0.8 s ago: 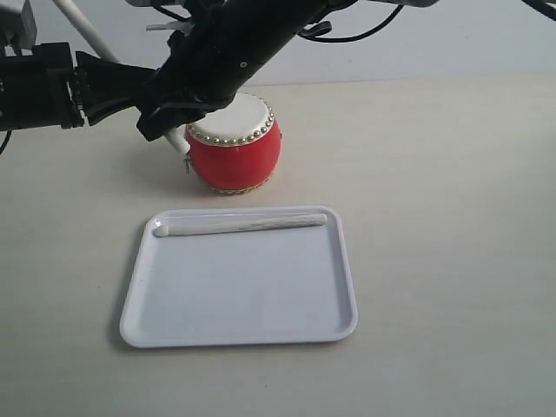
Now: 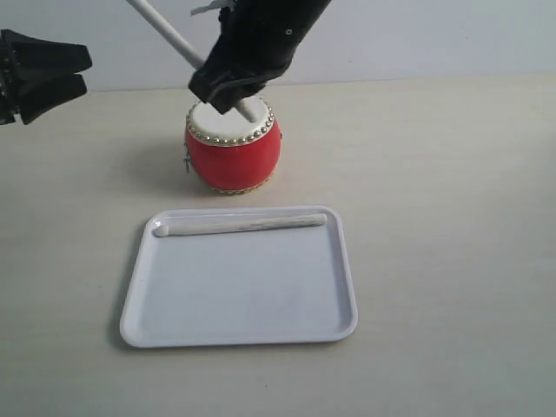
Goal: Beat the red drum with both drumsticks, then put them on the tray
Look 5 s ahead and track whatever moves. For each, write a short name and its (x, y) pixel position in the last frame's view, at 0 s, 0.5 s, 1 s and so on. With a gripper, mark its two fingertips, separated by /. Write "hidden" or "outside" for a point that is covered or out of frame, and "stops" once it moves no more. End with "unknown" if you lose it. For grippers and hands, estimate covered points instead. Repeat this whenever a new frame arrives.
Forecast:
pale wooden drumstick: (168, 33) (197, 60) (225, 157) (250, 283) (235, 302) stops
robot's left gripper: (81, 82)/(87, 55) (41, 63)/(41, 62) outside outside outside outside outside outside outside outside outside
robot's right gripper: (219, 111)/(228, 104) (267, 135)/(272, 125) (312, 217)/(313, 204) (319, 300)/(319, 287) (310, 325)/(309, 281) (316, 121)/(316, 120) (470, 32)/(470, 32) (480, 32)/(480, 32) stops

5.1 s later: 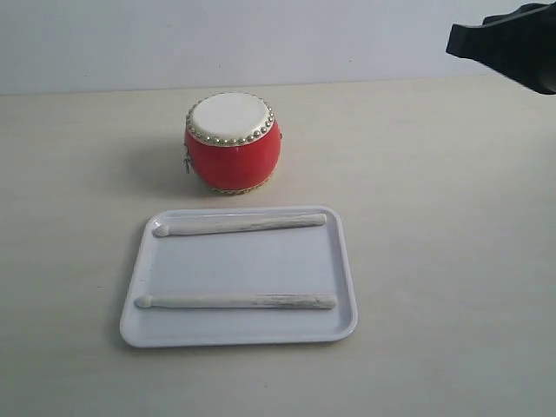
robot's right gripper: (480, 32)/(481, 32) (480, 32)/(481, 32) (480, 32)/(481, 32) (484, 25)/(485, 25) outside outside outside outside outside stops

